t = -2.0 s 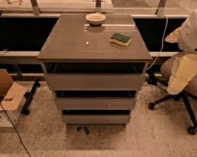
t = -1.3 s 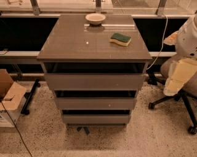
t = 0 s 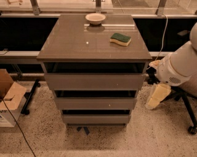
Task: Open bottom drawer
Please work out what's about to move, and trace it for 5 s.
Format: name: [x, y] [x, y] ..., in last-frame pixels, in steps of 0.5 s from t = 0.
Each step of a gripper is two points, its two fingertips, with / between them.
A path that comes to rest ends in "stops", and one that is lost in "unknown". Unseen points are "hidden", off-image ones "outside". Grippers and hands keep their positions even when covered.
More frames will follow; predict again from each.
robot gripper: [150, 64]/[148, 108] [139, 71]/[136, 110] [130, 81]/[127, 115] [129, 85]/[125, 117] [129, 88]/[123, 118] [128, 94]/[121, 123] [130, 101]/[120, 127] [128, 105]/[119, 130] [126, 109]/[117, 132] [122, 112]/[114, 133] [120, 113]/[111, 133]

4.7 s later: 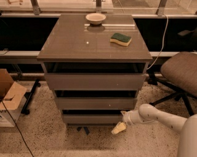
gray drawer: [96, 117] [96, 117] [96, 117] [96, 117] [96, 117] [96, 118] [96, 118] [95, 121] [95, 123] [95, 124] [96, 125]
robot gripper: [121, 112]/[113, 133] [120, 113]/[111, 133] [118, 113]/[109, 132] [117, 114]/[108, 132] [116, 114]/[107, 130] [115, 114]/[107, 127] [114, 113]/[106, 125] [110, 119]/[108, 124] [109, 124]/[108, 128] [108, 126]/[108, 131] [109, 127]/[106, 136]

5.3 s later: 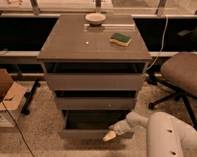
gray drawer: [96, 125] [96, 125] [96, 125] [96, 126] [95, 127] [96, 129] [96, 131] [96, 131] [96, 131] [96, 133] [96, 134]
robot gripper: [109, 128]/[104, 140] [111, 128]/[105, 141] [114, 127]/[106, 142] [115, 128]/[107, 141] [113, 130]/[110, 137] [112, 134]/[109, 142] [113, 138]/[109, 147] [117, 136]/[108, 150] [120, 135]/[109, 154] [121, 137]/[109, 156] [122, 138]/[110, 156]

